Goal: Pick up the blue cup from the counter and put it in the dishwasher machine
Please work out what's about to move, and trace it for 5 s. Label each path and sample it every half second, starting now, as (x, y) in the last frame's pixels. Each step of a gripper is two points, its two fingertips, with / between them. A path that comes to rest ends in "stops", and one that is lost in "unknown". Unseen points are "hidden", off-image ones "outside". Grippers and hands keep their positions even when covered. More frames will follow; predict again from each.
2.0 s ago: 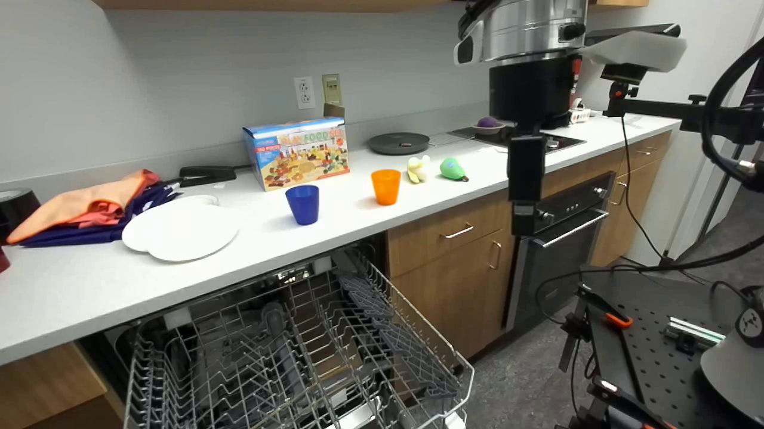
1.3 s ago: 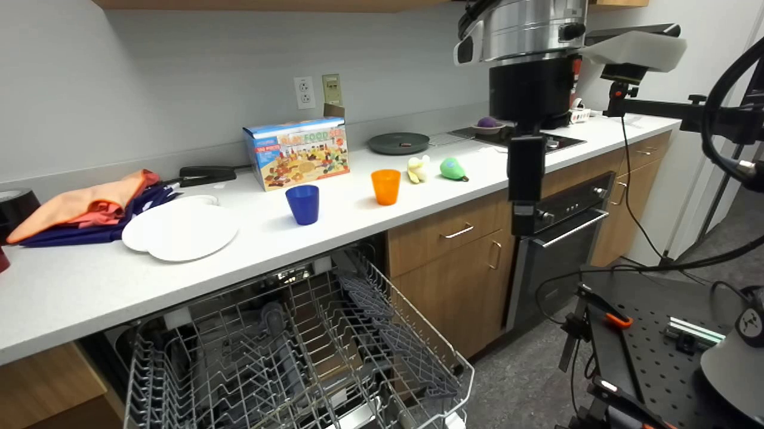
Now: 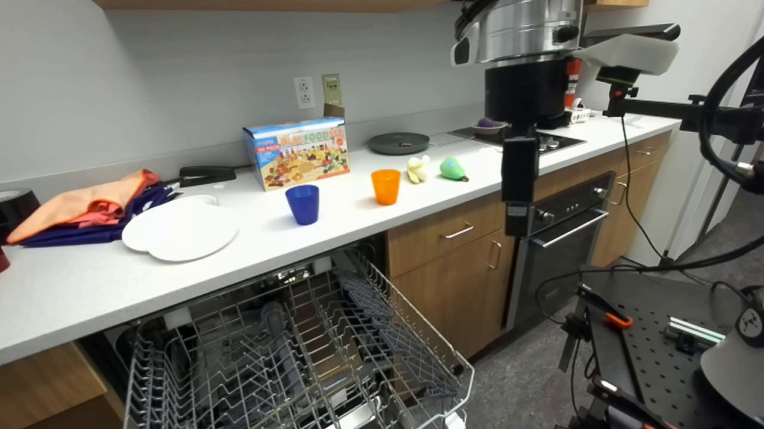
gripper: (518, 202)/(514, 231) (474, 200)/(455, 225) (406, 192)/(367, 209) (366, 181)/(320, 192) (360, 181)/(313, 191) (361, 182)/(314, 191) (350, 174)/(305, 176) (339, 174)/(298, 174) (335, 182)/(297, 181) (334, 193)/(297, 191) (332, 202)/(297, 202)

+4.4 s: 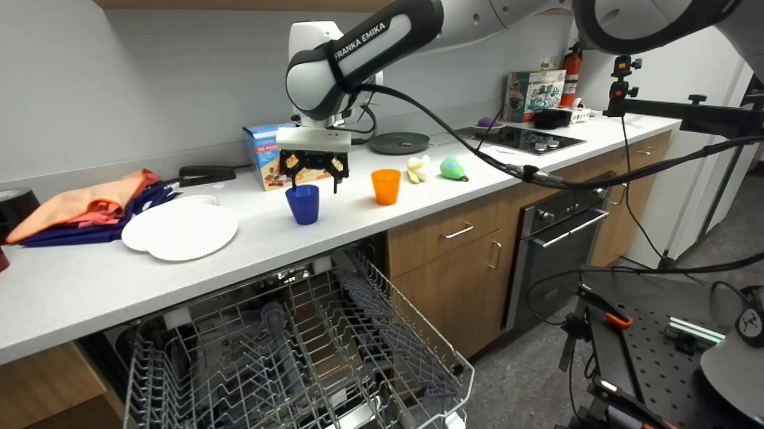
blue plastic cup: (303, 204) (303, 204) (297, 205) (287, 209) (269, 218) (245, 257) (241, 299) (239, 341) (240, 372) (251, 374) (260, 374)
gripper: (334, 190)/(297, 189) (333, 201)/(297, 200) (318, 203)/(300, 203) (305, 204)/(304, 205) (288, 210)/(287, 210) (266, 241)/(264, 242) (261, 299)/(259, 301) (252, 336)/(251, 338) (258, 351)/(257, 353) (269, 355)/(268, 357) (277, 351)/(276, 353)

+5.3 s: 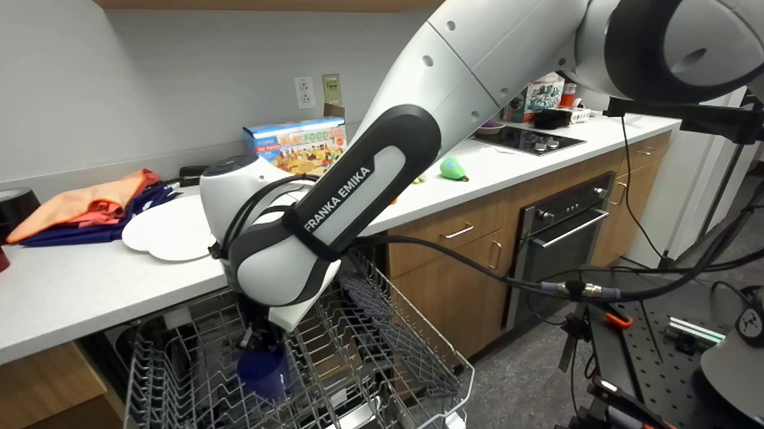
blue plastic cup: (264, 372) (288, 368) (312, 363) (311, 355) (304, 365) (273, 408) (273, 425) (274, 424) (277, 424) (280, 424) (286, 424)
gripper: (279, 349)/(277, 351) (287, 350)/(286, 352) (323, 345)/(322, 347) (324, 336)/(323, 338) (316, 341)/(315, 343) (289, 383)/(288, 385) (288, 401)/(287, 403) (288, 401)/(286, 403) (288, 401)/(286, 403) (292, 396)/(286, 407) (300, 381)/(274, 420)

